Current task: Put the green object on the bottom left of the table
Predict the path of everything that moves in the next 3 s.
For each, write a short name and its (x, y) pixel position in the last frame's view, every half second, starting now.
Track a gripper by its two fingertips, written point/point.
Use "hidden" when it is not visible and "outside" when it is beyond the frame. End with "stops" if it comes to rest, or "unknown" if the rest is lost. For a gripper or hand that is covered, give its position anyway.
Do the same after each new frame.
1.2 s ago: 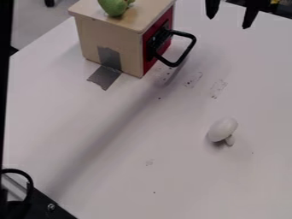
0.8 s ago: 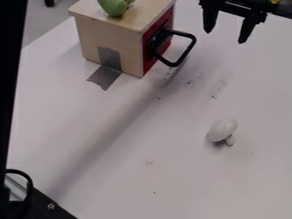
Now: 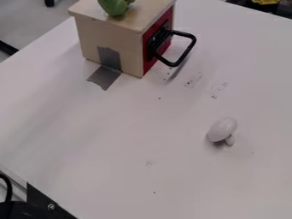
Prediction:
green plush toy: (116, 5) (113, 5) (111, 5) (112, 6) (109, 13) (99, 36) (91, 67)
black robot gripper: outside outside (103, 7)/(127, 16) (106, 8)/(128, 17) (103, 16)/(124, 24) (92, 39)/(116, 49) (82, 66)/(109, 77)

